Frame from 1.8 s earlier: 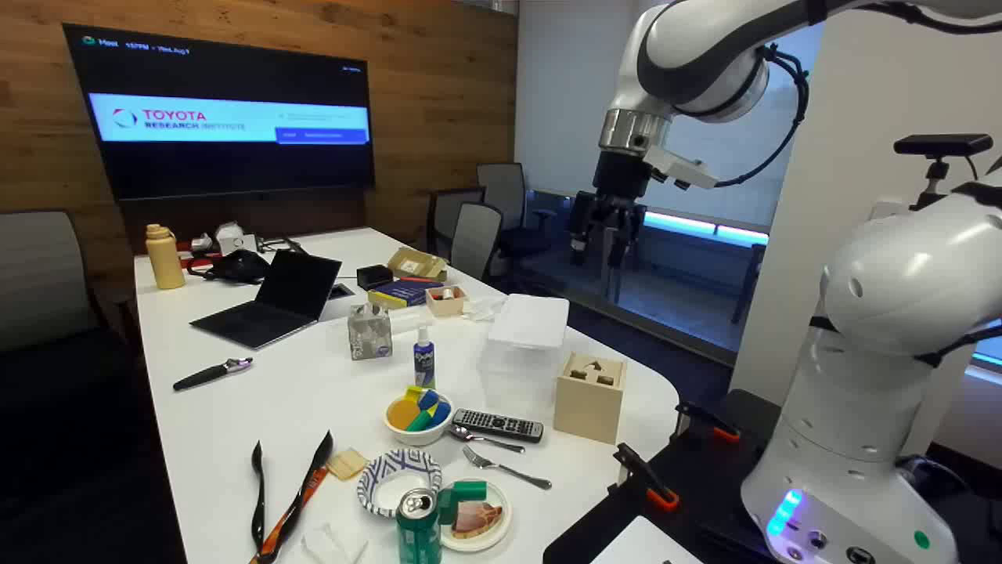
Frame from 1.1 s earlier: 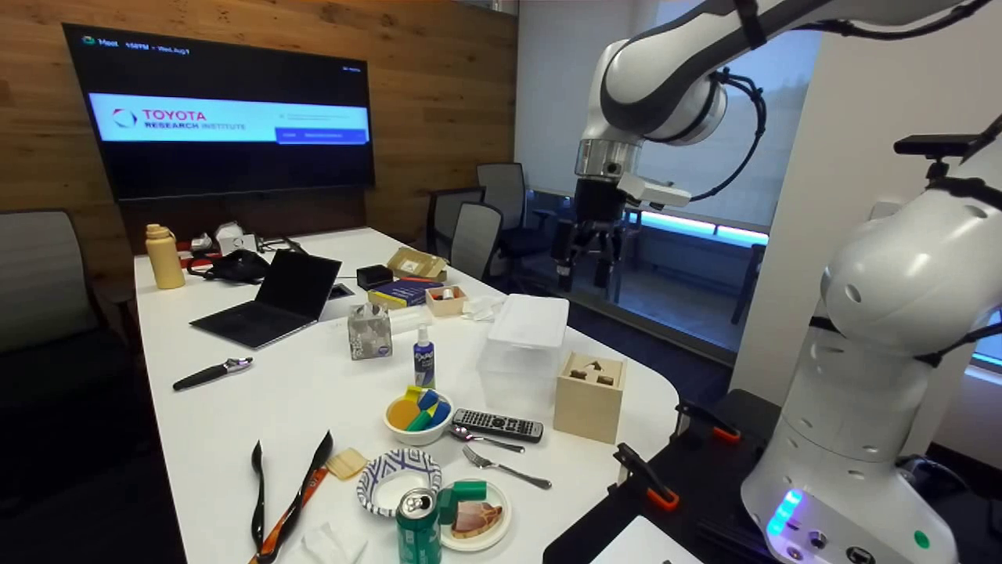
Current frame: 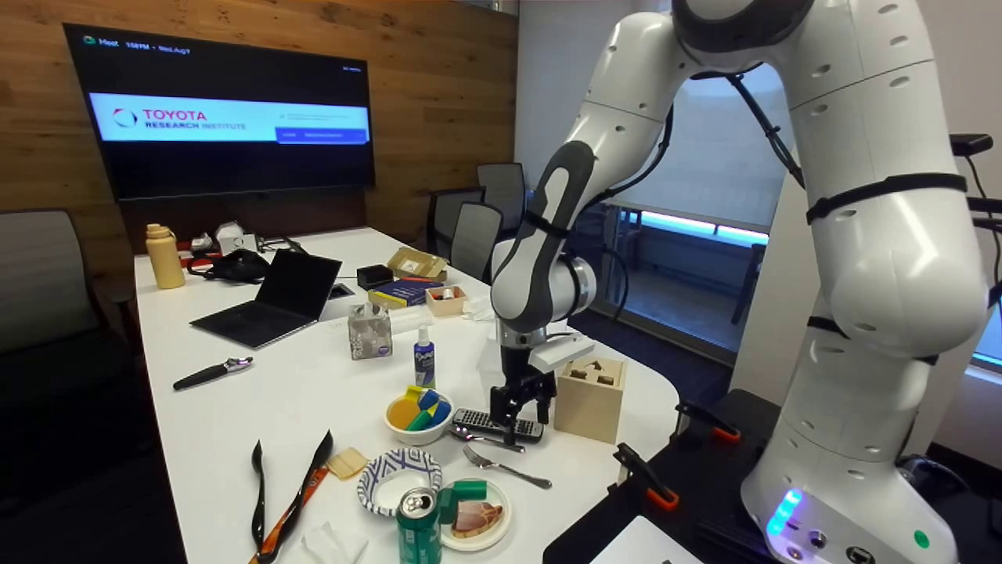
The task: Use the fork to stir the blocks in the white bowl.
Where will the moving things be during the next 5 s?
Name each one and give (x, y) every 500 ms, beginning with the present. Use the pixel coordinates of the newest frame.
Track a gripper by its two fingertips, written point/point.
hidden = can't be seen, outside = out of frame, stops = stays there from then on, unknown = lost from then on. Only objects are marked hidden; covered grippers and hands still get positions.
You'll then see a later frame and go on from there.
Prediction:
silver fork: (506, 468) (506, 468) (506, 468) (506, 468) (506, 468) (506, 466) (505, 461) (498, 432) (492, 403) (485, 382) (472, 393)
gripper: (541, 422)/(511, 441) (539, 444)/(512, 466) (538, 461)/(513, 485) (533, 460)/(509, 484) (526, 462)/(510, 479) (518, 472)/(513, 477) (514, 468)/(509, 474) (507, 429)/(503, 434) (496, 386)/(491, 391) (498, 382)/(493, 388) (481, 392)/(478, 398)

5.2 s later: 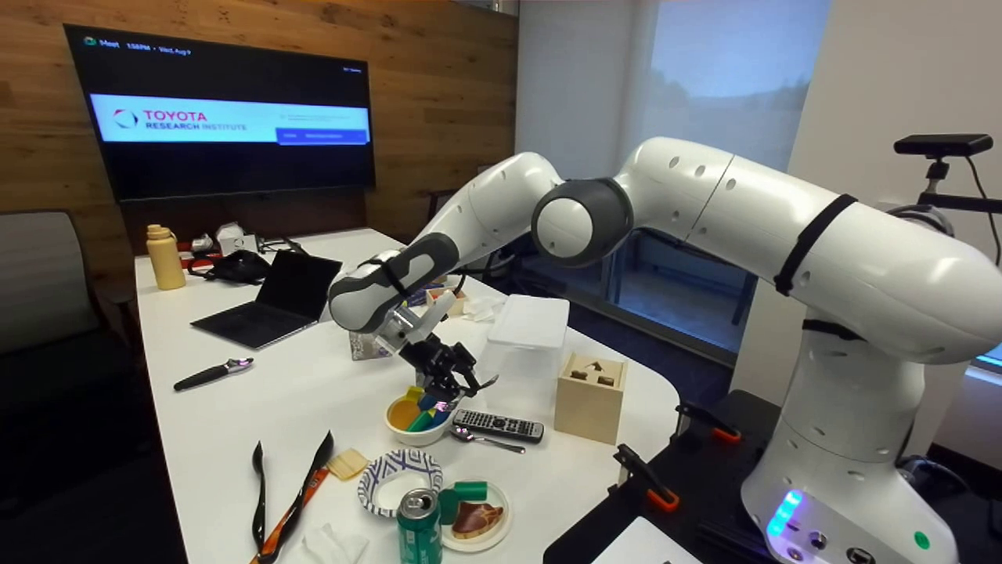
silver fork: (467, 395) (468, 398) (460, 398) (446, 397) (423, 382) (447, 381) (460, 389) (458, 397) (456, 405) (448, 408) (432, 402)
white bowl with yellow interior: (418, 417) (417, 418) (416, 418) (416, 418) (416, 417) (416, 417) (416, 417) (411, 420) (406, 424) (400, 426) (393, 425)
green cylinder block: (420, 421) (418, 421) (416, 421) (413, 421) (413, 418) (413, 418) (413, 418) (406, 422) (398, 425) (389, 425) (377, 421)
blue block: (429, 401) (428, 401) (427, 402) (427, 402) (427, 399) (427, 399) (427, 399) (425, 404) (422, 409) (417, 411) (410, 410)
blue block: (440, 414) (437, 417) (432, 419) (428, 419) (429, 415) (429, 415) (429, 415) (422, 420) (415, 426) (404, 430) (389, 432)
yellow block: (431, 412) (431, 412) (434, 413) (438, 413) (438, 410) (438, 410) (438, 410) (433, 416) (427, 421) (418, 425) (407, 426)
gripper: (478, 391)/(475, 398) (486, 393)/(483, 400) (473, 396)/(472, 402) (457, 400)/(455, 406) (435, 384)/(433, 390) (462, 380)/(459, 387) (477, 385)/(475, 392) (481, 390)/(479, 397) (471, 402)/(470, 408) (460, 412)/(459, 417) (443, 405)/(441, 409)

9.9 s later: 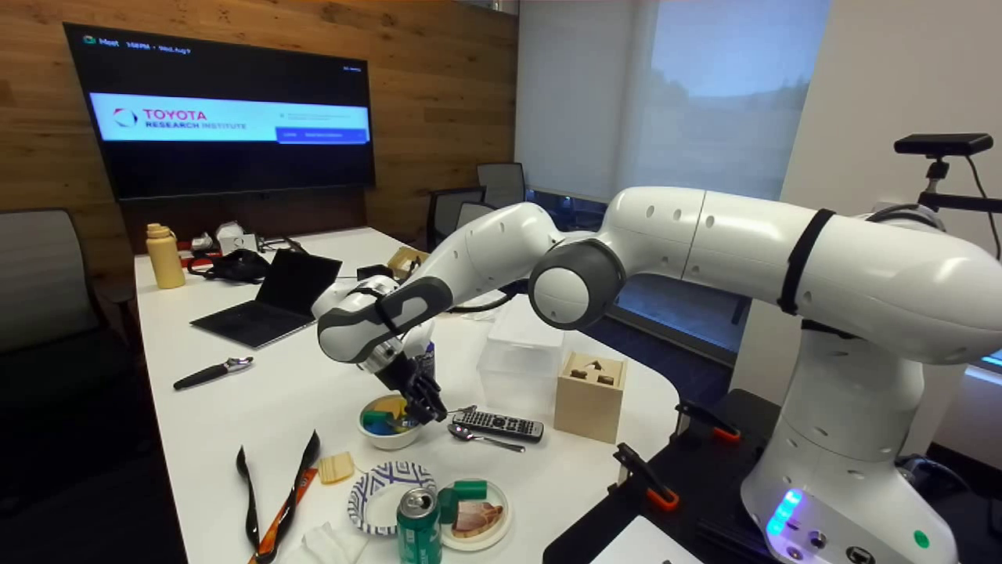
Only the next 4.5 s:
silver fork: (434, 415) (420, 408) (424, 412) (424, 414) (432, 422) (435, 431) (438, 437) (445, 443) stops
gripper: (445, 417)/(444, 422) (429, 406)/(427, 411) (436, 413)/(431, 418) (441, 419)/(435, 423) (443, 430)/(437, 434) (440, 435)/(434, 440) (441, 442)/(435, 447) (460, 452)/(454, 457) (503, 455)/(498, 460) (535, 424)/(524, 440)

